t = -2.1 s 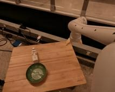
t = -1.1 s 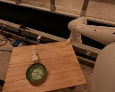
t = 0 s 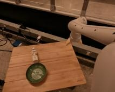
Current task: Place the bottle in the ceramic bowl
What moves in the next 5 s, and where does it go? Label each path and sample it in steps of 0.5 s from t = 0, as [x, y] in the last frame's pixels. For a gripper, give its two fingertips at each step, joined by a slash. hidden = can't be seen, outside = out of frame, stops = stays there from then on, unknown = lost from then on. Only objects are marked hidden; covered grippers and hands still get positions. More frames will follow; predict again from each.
robot's right gripper: [67, 45]/[80, 44] [64, 40]/[76, 39] [53, 39]/[64, 37] [45, 46]/[57, 41] [44, 47]/[56, 42] [40, 48]/[51, 43] [32, 52]/[43, 46] [30, 53]/[41, 47] [29, 55]/[39, 48] [30, 56]/[39, 50] [28, 57]/[38, 52]

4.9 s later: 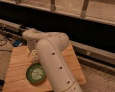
small plastic bottle with white label: [35, 56] [35, 56] [33, 56] [32, 57] [33, 57] [34, 56] [35, 55] [36, 58] [38, 63] [38, 66] [38, 68]
robot's right gripper: [29, 57]/[38, 51] [27, 60]/[36, 54] [27, 60]/[36, 54] [28, 62]/[37, 56] [30, 61]/[36, 57] [33, 58]/[34, 58] [35, 57]/[35, 56] [36, 60]/[36, 60] [36, 64]/[36, 64] [41, 68]/[42, 68] [39, 69]/[40, 69]

